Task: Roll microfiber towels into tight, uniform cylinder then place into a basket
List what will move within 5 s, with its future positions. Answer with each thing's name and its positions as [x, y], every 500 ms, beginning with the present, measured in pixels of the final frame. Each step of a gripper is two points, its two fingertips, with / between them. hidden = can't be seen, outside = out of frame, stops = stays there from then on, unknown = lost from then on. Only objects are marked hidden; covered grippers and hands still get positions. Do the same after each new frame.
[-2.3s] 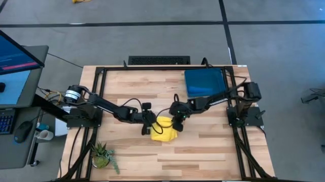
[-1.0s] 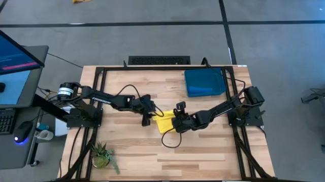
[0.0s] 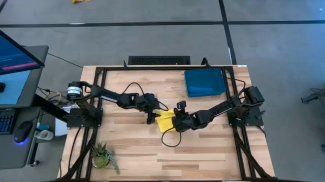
yellow microfiber towel: [167, 120] [167, 120] [166, 121] [166, 122] [164, 121] [164, 122] [163, 124] stops
robot's left gripper: [160, 109]/[160, 116] [160, 114]/[160, 117] [159, 113]/[159, 114] [158, 114]/[158, 114] [158, 113]/[158, 113] [157, 115]/[157, 115] [157, 115]/[155, 117] [151, 110]/[150, 114] [158, 111]/[158, 114] [157, 119]/[156, 123] [155, 119]/[155, 122]
robot's right gripper: [174, 112]/[174, 112] [174, 112]/[174, 112] [174, 116]/[174, 115] [173, 119]/[174, 115] [166, 114]/[168, 110] [164, 120]/[164, 117] stops

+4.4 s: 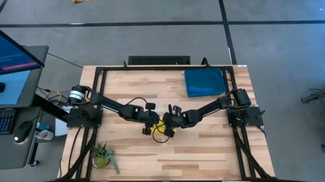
robot's right gripper: [166, 122]/[166, 120] [166, 121]/[167, 119] [168, 121]/[170, 116] [163, 126]/[164, 121] [166, 122]/[168, 119] [168, 119]/[170, 116] [172, 123]/[173, 119] [170, 121]/[171, 117] [170, 119]/[171, 115] [170, 117]/[171, 114] [172, 116]/[173, 113]

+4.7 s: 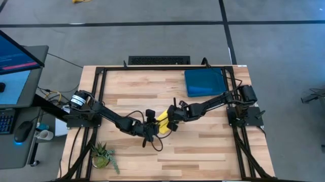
yellow microfiber towel: [165, 121] [164, 119] [164, 117] stops
robot's left gripper: [160, 121]/[160, 125] [159, 117]/[159, 120] [158, 112]/[158, 115] [159, 116]/[158, 120] [165, 121]/[165, 125] [162, 121]/[162, 123] [161, 123]/[160, 125] [160, 123]/[159, 126] [155, 125]/[155, 128] [151, 124]/[150, 127] [161, 120]/[160, 122]
robot's right gripper: [170, 117]/[172, 114] [169, 117]/[171, 113] [167, 114]/[168, 111] [168, 113]/[170, 110] [169, 113]/[170, 110] [170, 114]/[172, 111] [174, 111]/[176, 108] [176, 108]/[177, 104] [173, 110]/[174, 107] stops

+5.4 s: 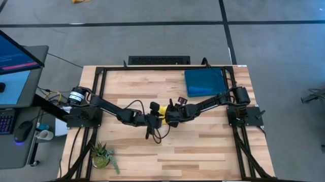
yellow microfiber towel: [165, 115] [164, 115] [164, 115] [164, 116] [164, 116] [164, 116] [165, 116] [165, 116] [166, 117] [170, 117] [171, 117]
robot's left gripper: [164, 115]/[163, 118] [161, 112]/[161, 115] [159, 112]/[158, 115] [158, 113]/[157, 116] [156, 102]/[156, 105] [164, 105]/[164, 108] [162, 116]/[162, 119] [161, 118]/[160, 121] [161, 119]/[160, 121] stops
robot's right gripper: [173, 113]/[174, 109] [173, 113]/[174, 110] [172, 113]/[174, 110] [172, 113]/[173, 110] [172, 113]/[173, 110] [172, 113]/[173, 110] [172, 113]/[173, 110] [172, 113]/[174, 109] [174, 115]/[176, 110] [179, 108]/[180, 103] [175, 98]/[176, 94]

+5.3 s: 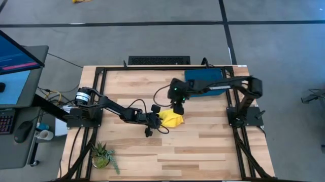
yellow microfiber towel: [171, 117] [170, 117] [170, 118] [170, 118] [170, 118] [169, 118] [170, 115] [171, 112] [170, 110] [169, 108] [168, 106]
robot's left gripper: [160, 121]/[159, 124] [160, 121]/[159, 124] [159, 118]/[158, 121] [159, 117]/[159, 119] [160, 117]/[159, 120] [157, 123]/[156, 126] [163, 130]/[162, 133] [170, 119]/[169, 122] [168, 110]/[168, 112] [166, 107]/[166, 109] [164, 103]/[165, 106]
robot's right gripper: [171, 107]/[171, 102] [170, 114]/[170, 109] [173, 116]/[173, 112] [174, 115]/[174, 114] [175, 114]/[175, 114] [175, 111]/[175, 111] [174, 107]/[174, 106] [174, 107]/[174, 107] [174, 108]/[174, 108] [173, 113]/[172, 113] [172, 108]/[172, 108]

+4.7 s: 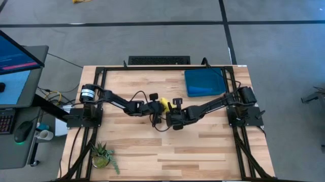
yellow microfiber towel: [169, 107] [168, 105] [168, 103] [169, 101] [169, 101] [169, 103] [169, 112] [170, 118] [169, 116] stops
robot's left gripper: [165, 105]/[166, 108] [164, 103]/[165, 106] [166, 102]/[167, 105] [168, 103]/[168, 106] [170, 104]/[170, 107] [171, 105]/[171, 107] [169, 116]/[169, 118] [170, 124]/[170, 126] [169, 117]/[170, 119] [170, 114]/[170, 117] [168, 116]/[167, 119]
robot's right gripper: [172, 111]/[172, 111] [172, 108]/[172, 108] [173, 104]/[173, 104] [175, 104]/[175, 104] [174, 105]/[175, 105] [175, 106]/[175, 106] [174, 118]/[174, 118] [175, 122]/[175, 122] stops

